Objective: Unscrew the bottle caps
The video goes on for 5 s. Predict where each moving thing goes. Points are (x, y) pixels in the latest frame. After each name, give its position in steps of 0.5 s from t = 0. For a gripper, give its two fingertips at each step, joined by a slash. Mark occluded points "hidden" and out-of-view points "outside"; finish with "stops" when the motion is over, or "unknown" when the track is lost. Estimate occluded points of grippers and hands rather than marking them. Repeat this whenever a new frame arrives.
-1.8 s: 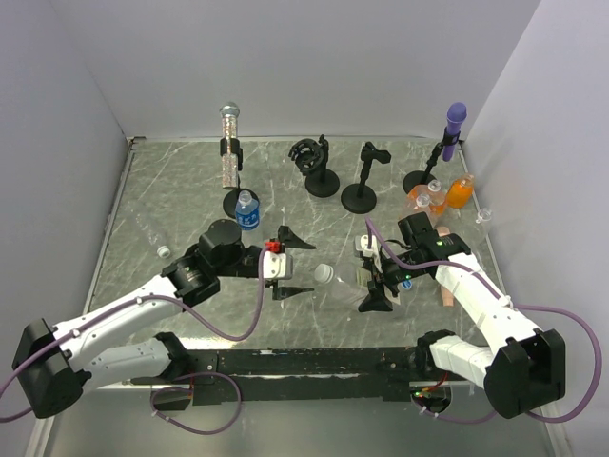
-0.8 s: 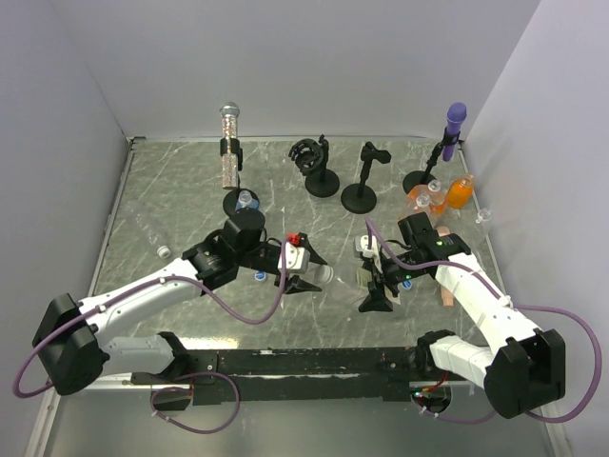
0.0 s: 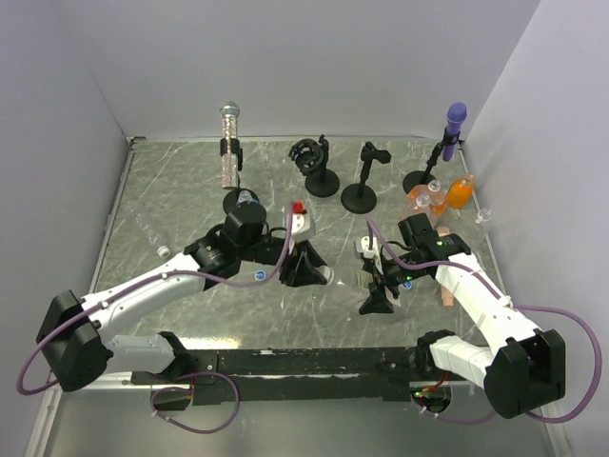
clear bottle with yellow label: (361, 288) (363, 288) (363, 288) (363, 288) (363, 288) (363, 288) (363, 288) (363, 288) (363, 288) (354, 294) (345, 300)
wide white bottle cap: (325, 274) (324, 269) (317, 267) hidden hidden (238, 281) stops
robot's left gripper: (326, 268)/(327, 281) (326, 268)/(334, 270) (315, 262)/(324, 260) (265, 262)/(277, 262) (232, 276)/(244, 274) (226, 277)/(247, 271) (265, 242)/(279, 258) (312, 260)/(315, 294) (331, 263)/(333, 294) (338, 267)/(339, 280) (335, 269)/(337, 283)

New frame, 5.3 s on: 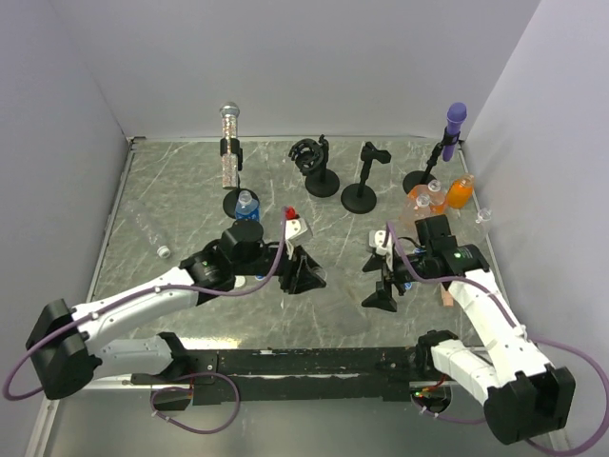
clear bottle with yellow label: (340, 304) (265, 268) (213, 233) (195, 212) stops
slim clear unlabelled bottle: (148, 228) (148, 228) (148, 228) (148, 228) (148, 228) (148, 228) (148, 228) (146, 225) (127, 202) (178, 151) (274, 172)
small white bottle cap: (164, 252) (164, 252) (164, 252) (164, 252) (164, 252) (164, 252) (164, 252) (163, 249) (147, 229) (209, 199) (301, 225)
robot's left gripper: (321, 271)/(325, 283) (248, 219)/(262, 223) (194, 212)/(209, 212) (181, 188)/(196, 186) (170, 191)/(201, 186) (107, 209)/(135, 185) (133, 240)/(153, 217) (139, 234)/(152, 221) (119, 213)/(131, 202) (157, 148)/(170, 139) (295, 186)/(304, 183)
robot's right gripper: (362, 303)/(363, 270) (365, 296)/(370, 262) (365, 295)/(370, 261) (365, 295)/(370, 261) (365, 295)/(370, 261) (365, 296)/(369, 262) (365, 297)/(368, 262) (364, 297)/(368, 263) (364, 297)/(368, 262) (370, 292)/(374, 253) (361, 262)/(365, 230)

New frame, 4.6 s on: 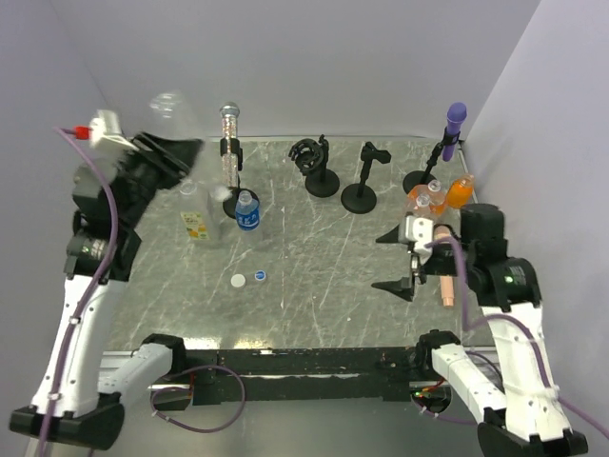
slim clear unlabelled bottle: (188, 143) (290, 177) (332, 190) (332, 190) (330, 196) (328, 237) (324, 256) (321, 266) (315, 276) (313, 275) (316, 270)
small white bottle cap: (221, 194) (316, 231) (358, 242) (362, 237) (367, 239) (377, 259) hidden hidden (363, 278) (362, 267) (365, 253)
robot's left gripper: (189, 148)/(200, 140) (313, 190)/(322, 187) (330, 191)/(341, 186) (328, 188)/(338, 182) (297, 202)/(324, 206) (279, 230)/(295, 275) (336, 249)/(331, 289) (333, 250)/(330, 271) (328, 265)/(329, 285) (324, 276)/(334, 293) (332, 269)/(344, 284)
robot's right gripper: (371, 282)/(376, 240) (358, 253)/(365, 228) (355, 235)/(362, 225) (351, 232)/(353, 229) (359, 242)/(363, 234) (373, 267)/(376, 256) (371, 281)/(373, 271) (366, 280)/(367, 271) (367, 284)/(370, 259) (365, 261)/(373, 249) (364, 254)/(367, 251)

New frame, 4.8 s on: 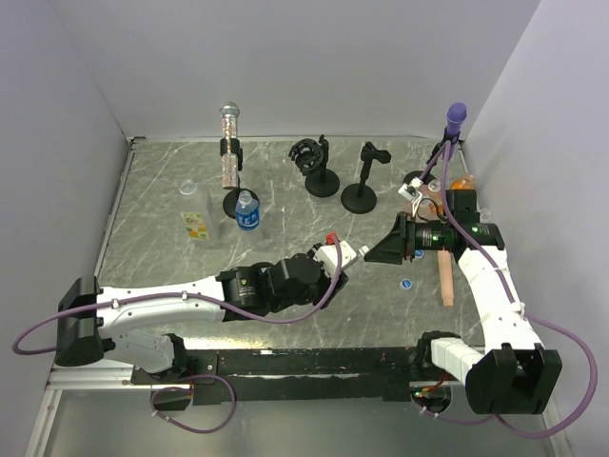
slim clear unlabelled bottle: (316, 269) (315, 270) (312, 269) (304, 276) (294, 270) (292, 267) (297, 266) (299, 266) (300, 279) (298, 280) (295, 274)
small white bottle cap: (364, 252) (365, 253) (363, 253) (356, 272) (345, 262) (342, 254) (347, 250) (349, 251) (352, 273) (350, 274) (346, 261)
robot's left gripper: (330, 270)/(342, 285) (332, 270)/(343, 285) (329, 267)/(339, 283) (327, 281)/(328, 297) (319, 271)/(321, 289) (311, 266)/(317, 284) (316, 260)/(324, 277) (318, 261)/(325, 278) (320, 285)/(322, 302) (318, 283)/(321, 300) (311, 269)/(319, 286)
robot's right gripper: (364, 256)/(368, 253) (364, 253)/(366, 251) (361, 256)/(362, 254) (357, 279)/(355, 266) (359, 284)/(357, 254) (359, 248)/(368, 240) (346, 251)/(355, 247) (348, 252)/(351, 250) (353, 283)/(351, 271) (353, 289)/(349, 262) (355, 249)/(364, 237)

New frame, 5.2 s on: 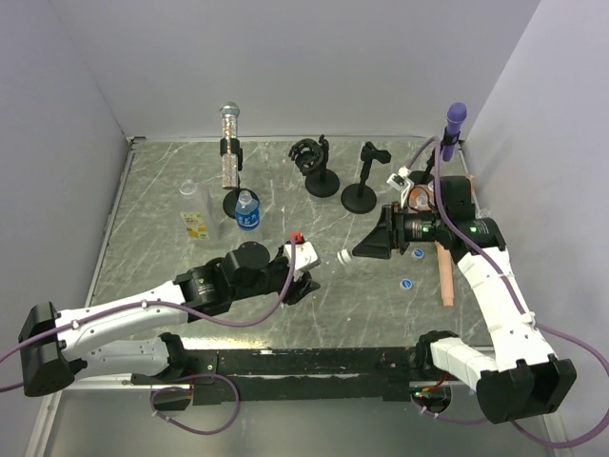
small white bottle cap: (344, 256) (347, 253) (349, 252) (351, 262) (352, 272) (347, 271) (344, 259) (343, 254) (346, 254) (349, 254) (351, 266)
robot's left gripper: (311, 267)/(319, 284) (314, 262)/(323, 279) (317, 263)/(326, 279) (321, 268)/(328, 285) (324, 284)/(327, 302) (315, 281)/(320, 298) (310, 269)/(318, 285) (311, 267)/(320, 283) (314, 267)/(322, 283) (318, 267)/(326, 284) (320, 274)/(326, 292)
robot's right gripper: (352, 251)/(362, 245) (346, 252)/(355, 249) (347, 250)/(351, 248) (351, 259)/(352, 252) (357, 282)/(353, 267) (350, 280)/(346, 247) (347, 259)/(360, 247) (348, 257)/(362, 248) (346, 255)/(357, 250) (348, 254)/(352, 252) (352, 267)/(352, 259)

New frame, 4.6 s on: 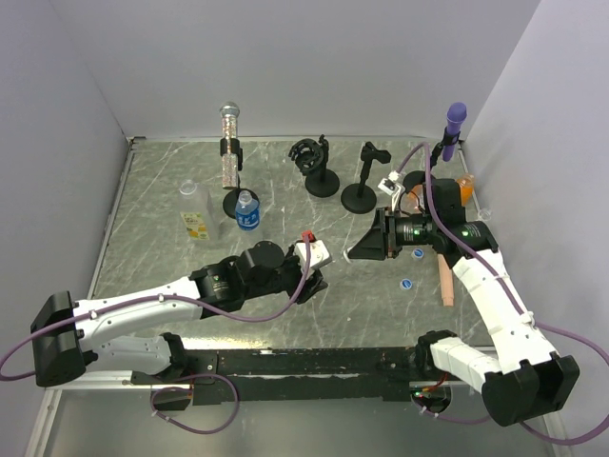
small white bottle cap: (349, 254) (351, 268) (350, 270) (346, 268) (346, 258) (350, 254) (351, 262) (351, 277) (346, 268) (344, 262) (344, 259)
robot's left gripper: (318, 268)/(327, 284) (320, 278)/(325, 296) (321, 279)/(325, 297) (315, 280)/(321, 297) (314, 269)/(321, 286) (319, 264)/(327, 281) (323, 270)/(330, 287) (322, 287)/(325, 305) (317, 284)/(322, 301) (315, 274)/(322, 290) (315, 272)/(322, 288)
robot's right gripper: (348, 254)/(352, 252) (354, 273)/(353, 262) (355, 275)/(352, 262) (353, 270)/(352, 245) (349, 259)/(359, 251) (349, 257)/(353, 255) (352, 263)/(352, 254) (354, 284)/(350, 270) (354, 274)/(354, 241) (345, 258)/(355, 250) (344, 258)/(347, 255)

